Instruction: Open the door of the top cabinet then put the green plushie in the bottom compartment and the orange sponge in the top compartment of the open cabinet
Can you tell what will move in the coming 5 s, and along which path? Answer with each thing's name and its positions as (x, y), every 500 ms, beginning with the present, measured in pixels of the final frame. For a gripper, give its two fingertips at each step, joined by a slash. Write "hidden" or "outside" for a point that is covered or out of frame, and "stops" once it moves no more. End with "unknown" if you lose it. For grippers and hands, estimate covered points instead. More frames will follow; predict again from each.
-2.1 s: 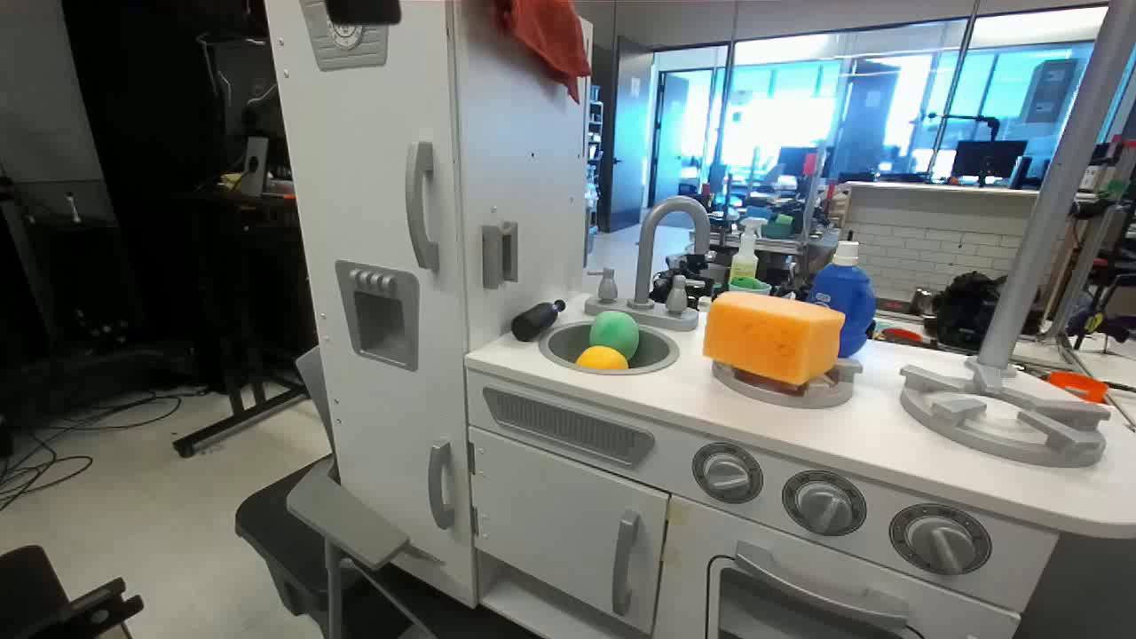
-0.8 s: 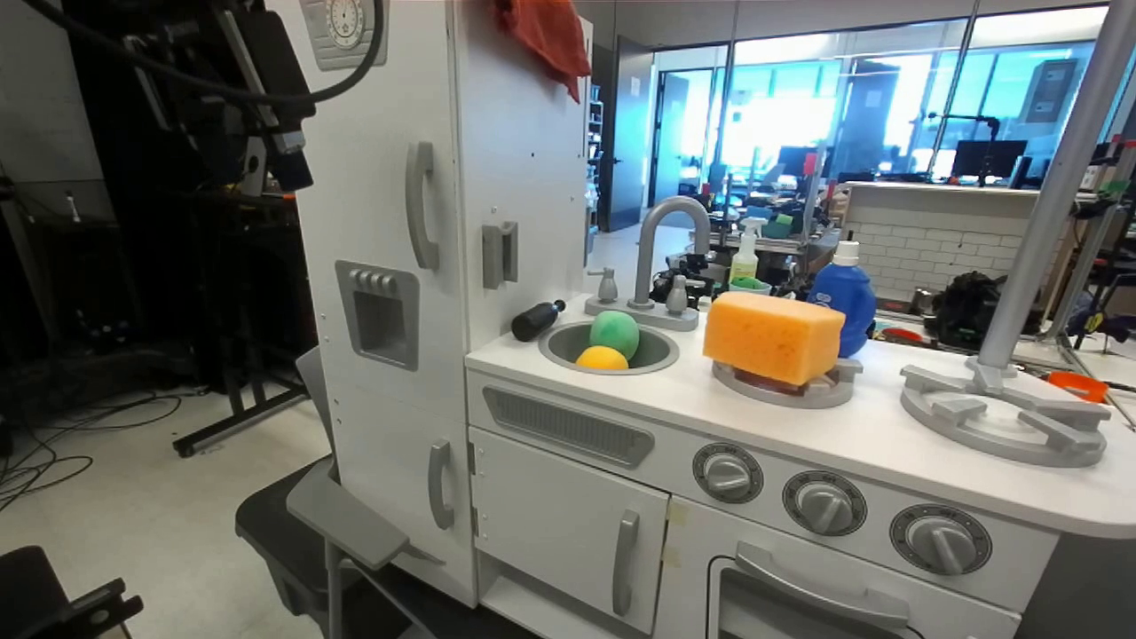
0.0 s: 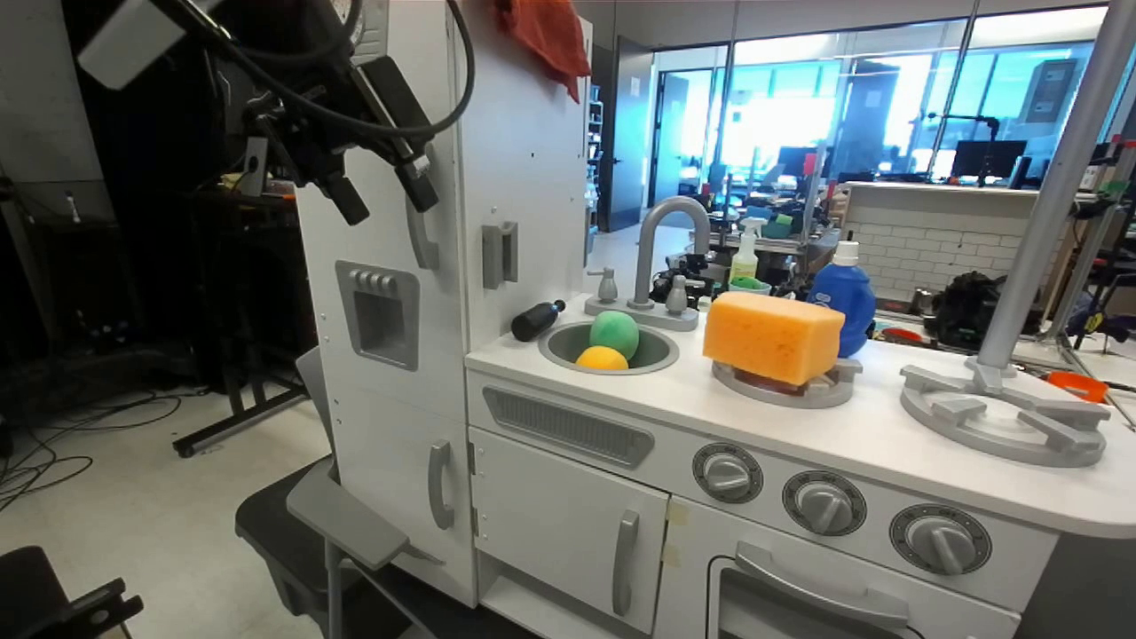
white cabinet door with dispenser: (376, 199) (376, 199) (376, 199) (376, 199) (376, 199) (360, 205) (344, 212) (309, 216) (233, 214) (164, 208) (157, 198)
gripper: (430, 205)/(365, 219) (456, 231)/(391, 232) (447, 255)/(385, 245) (432, 251)/(370, 237) (428, 251)/(397, 244) (425, 253)/(414, 250) (391, 260)/(381, 256) (317, 266)/(310, 263) (179, 298)/(174, 291) outside outside

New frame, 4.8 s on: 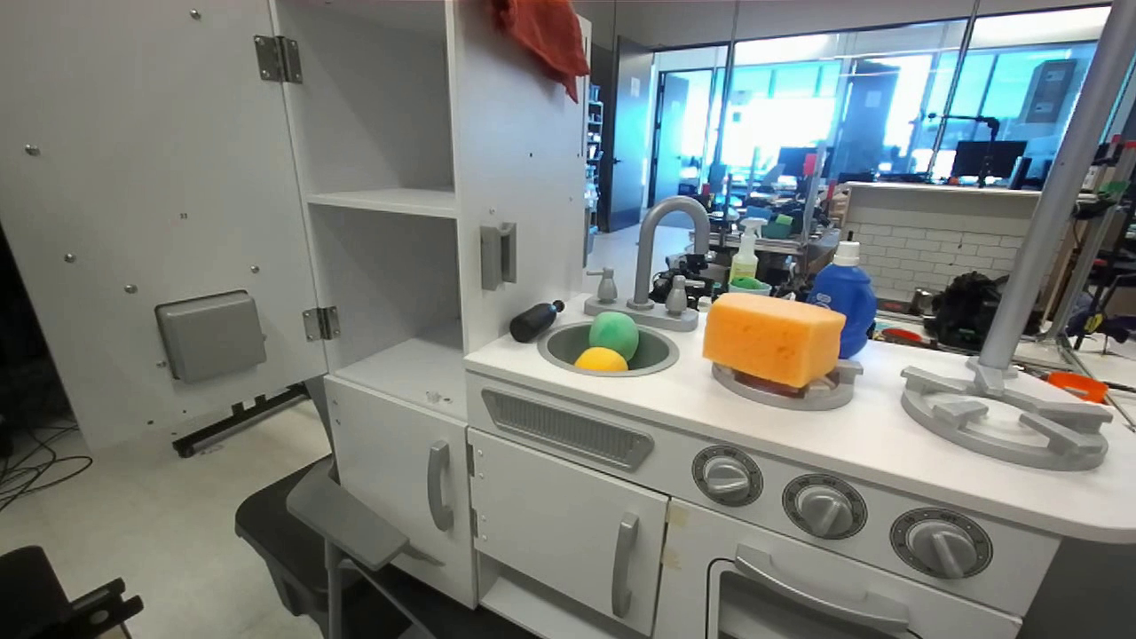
white cabinet door with dispenser: (153, 202) (164, 191) (205, 182) (198, 181) (201, 181) (212, 181) (221, 179) (218, 180) stops
green plush ball: (614, 335) (614, 335) (614, 335) (614, 335) (614, 335) (614, 335) (616, 334) (619, 337) (622, 340) (623, 336) (602, 305)
yellow plush ball: (602, 367) (602, 367) (602, 367) (602, 367) (602, 367) (602, 367) (603, 364) (601, 363) (598, 363) (595, 359) (583, 347)
gripper: outside outside (272, 152)/(224, 171) (503, 225)/(421, 234) (650, 282)/(563, 285) (643, 336)/(574, 326) (666, 335)/(600, 327) (670, 346)/(604, 340) (649, 356)/(610, 352) (634, 354)/(617, 352) (620, 301)/(602, 301)

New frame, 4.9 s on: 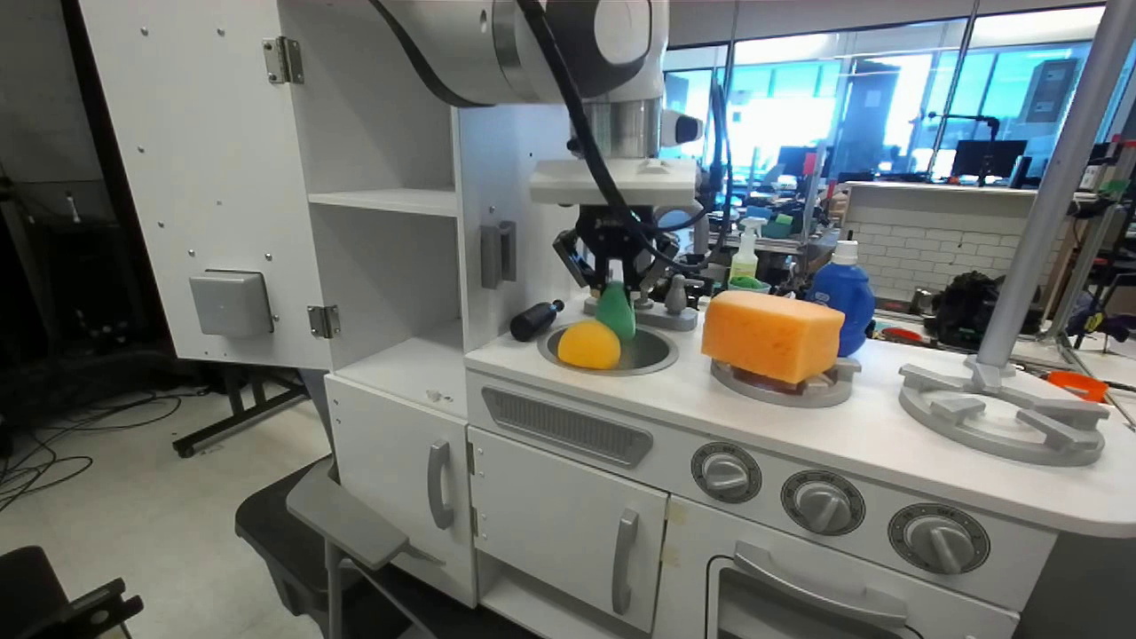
green plush ball: (614, 314) (568, 280) (475, 290) (352, 310) (354, 335) (387, 350) (406, 349) (401, 350) stops
yellow plush ball: (589, 350) (564, 339) (518, 348) hidden hidden hidden hidden hidden hidden hidden hidden
gripper: (625, 318)/(608, 317) (587, 277)/(568, 277) (494, 291)/(475, 291) (364, 310)/(344, 308) (341, 342)/(326, 341) (399, 351)/(387, 350) (427, 345)/(407, 342) (437, 341)/(396, 334) (412, 336)/(367, 327) (384, 337)/(328, 329) (485, 285)/(406, 282)

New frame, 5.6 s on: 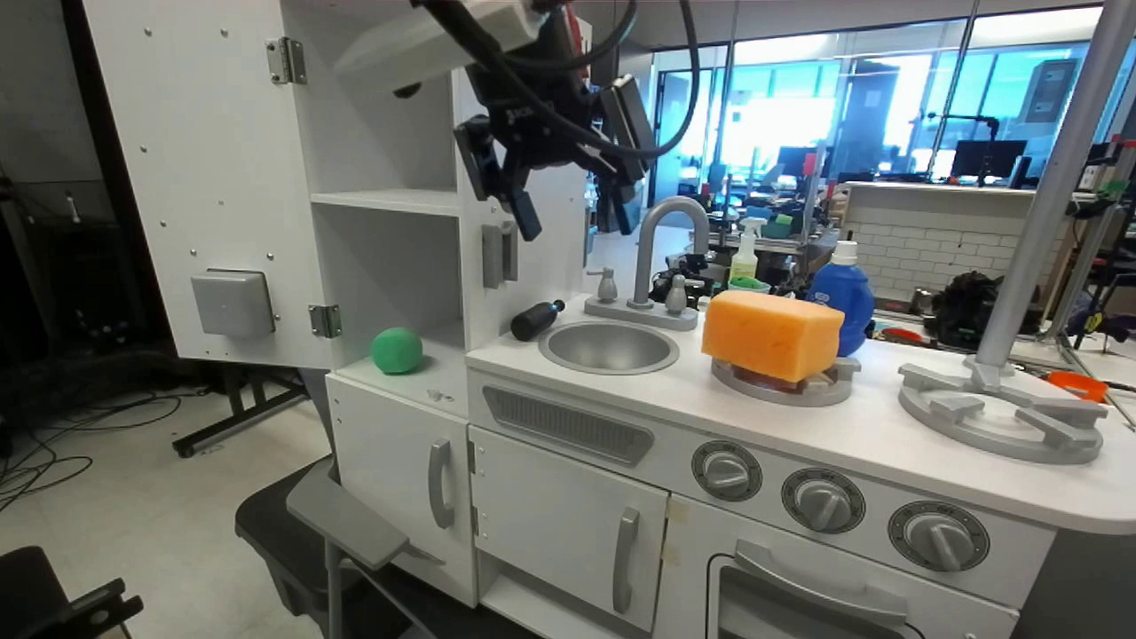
orange sponge: (772, 335) (772, 335) (774, 335) (788, 330) (786, 327) (786, 327) (785, 329) (782, 332) (768, 321) (722, 284) (628, 267)
red cloth: (541, 32) (541, 32) (541, 32) (541, 32) (541, 32) (541, 32) hidden hidden hidden (536, 33) (516, 31)
gripper: (627, 227)/(538, 236) (718, 263)/(632, 273) (793, 298)/(699, 306) (826, 320)/(731, 321) (812, 274)/(721, 277) (816, 275)/(726, 277) (810, 325)/(723, 319) (792, 334)/(735, 329) (769, 333)/(748, 331) (719, 277)/(704, 277) (621, 267)/(606, 267)

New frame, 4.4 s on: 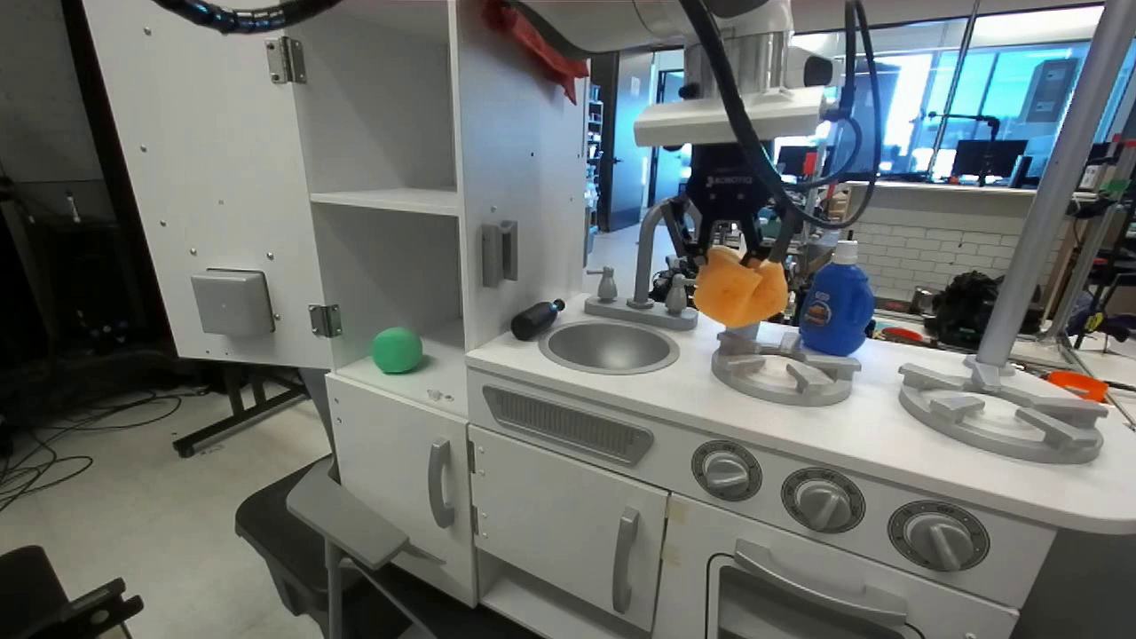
orange sponge: (740, 288) (647, 270) (595, 285) (551, 314) (485, 359) (352, 400) (225, 354) (188, 270) (248, 186) (310, 133) (371, 80)
red cloth: (540, 34) (520, 31) (511, 27) (508, 24) (506, 35) stops
gripper: (735, 291)/(719, 290) (631, 262)/(617, 262) (607, 293)/(591, 292) (562, 324)/(544, 326) (505, 367)/(485, 370) (364, 406)/(343, 412) (181, 376)/(158, 380) (182, 271)/(165, 273) (262, 166)/(250, 166) (349, 77)/(339, 79) (374, 84)/(366, 85)

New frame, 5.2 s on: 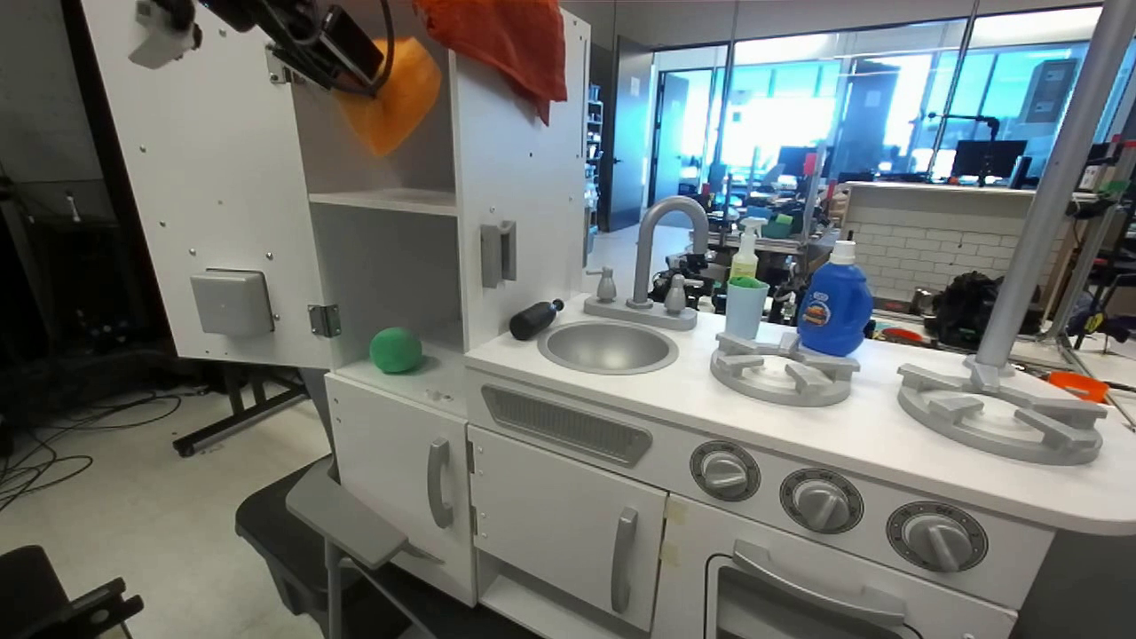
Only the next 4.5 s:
orange sponge: (389, 96) (425, 159) (431, 171) stops
gripper: (389, 99)/(381, 100) (430, 171)/(419, 171) (444, 164)/(414, 160) (434, 154)/(398, 149) (413, 129)/(375, 123) (358, 145)/(317, 139) (275, 246)/(233, 241) (197, 245)/(136, 248) (128, 105)/(28, 121) outside

